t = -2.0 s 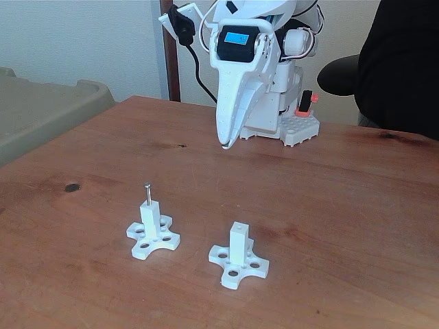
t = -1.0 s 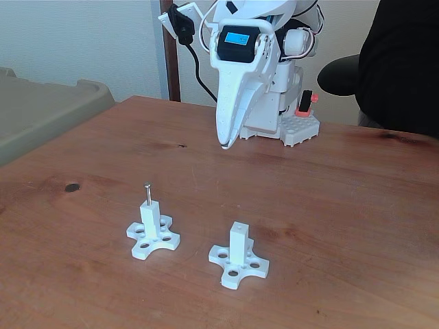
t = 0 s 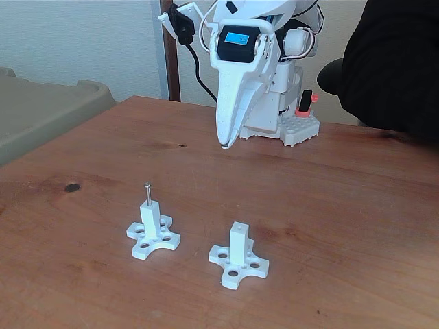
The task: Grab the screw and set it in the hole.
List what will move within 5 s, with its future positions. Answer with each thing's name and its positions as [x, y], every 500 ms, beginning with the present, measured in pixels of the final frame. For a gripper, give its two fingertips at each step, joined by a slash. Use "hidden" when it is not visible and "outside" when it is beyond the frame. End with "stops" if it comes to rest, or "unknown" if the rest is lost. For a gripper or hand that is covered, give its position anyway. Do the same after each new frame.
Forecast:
gripper: [227, 144]/[227, 144] [227, 146]/[227, 146] [220, 133]/[220, 133] [205, 119]/[205, 119] [186, 136]/[184, 137] [152, 141]/[146, 142] [155, 150]/[141, 155] [152, 166]/[135, 172] [155, 174]/[139, 181] [152, 181]/[135, 189] [153, 184]/[137, 193]

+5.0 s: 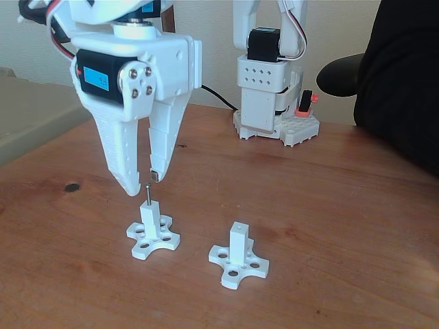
gripper: [153, 184]/[137, 193] [152, 189]/[135, 198] [151, 192]/[135, 201] [152, 195]/[136, 204] [152, 195]/[138, 203] [152, 195]/[140, 201] [155, 197]/[143, 204] [153, 200]/[141, 208] [153, 200]/[141, 207] [149, 196]/[139, 202] [148, 194]/[144, 197]

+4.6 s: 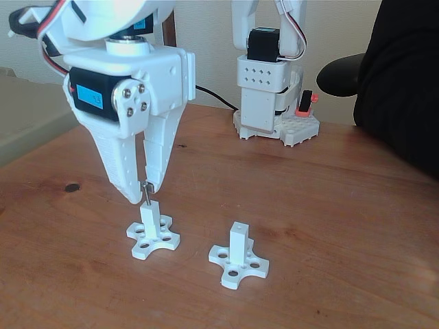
silver screw: [147, 193] [147, 193] [148, 193] [148, 193] [146, 188] [188, 185] [224, 191] [236, 200] [239, 203] [241, 206] [242, 209]
gripper: [148, 195]/[138, 201] [148, 194]/[146, 195] [149, 196]/[147, 197] [148, 196]/[147, 197] [145, 187]/[143, 188] [195, 185]/[194, 186] [230, 183]/[229, 185] [244, 198]/[243, 199] [244, 201]/[243, 202] [248, 205]/[247, 206] [248, 208]/[247, 209]

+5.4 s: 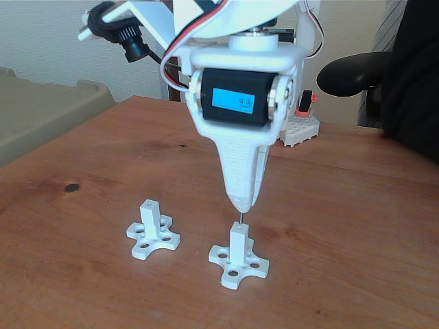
gripper: [248, 209]/[247, 210] [242, 208]/[241, 209] [242, 208]/[241, 209] [245, 208]/[245, 209] [246, 208]/[245, 210] [246, 213]/[245, 214] [247, 213]/[246, 214] [250, 216]/[249, 217] [249, 221]/[248, 223] [241, 221]/[240, 222] [241, 223]/[239, 227]

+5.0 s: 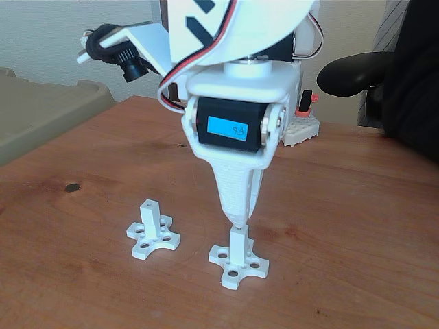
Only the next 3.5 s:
gripper: [241, 223]/[239, 227] [241, 223]/[234, 235] [222, 211]/[212, 225] [211, 156]/[211, 156] [225, 158]/[225, 158] [234, 165]/[234, 165] [235, 152]/[235, 152] [233, 147]/[233, 147]

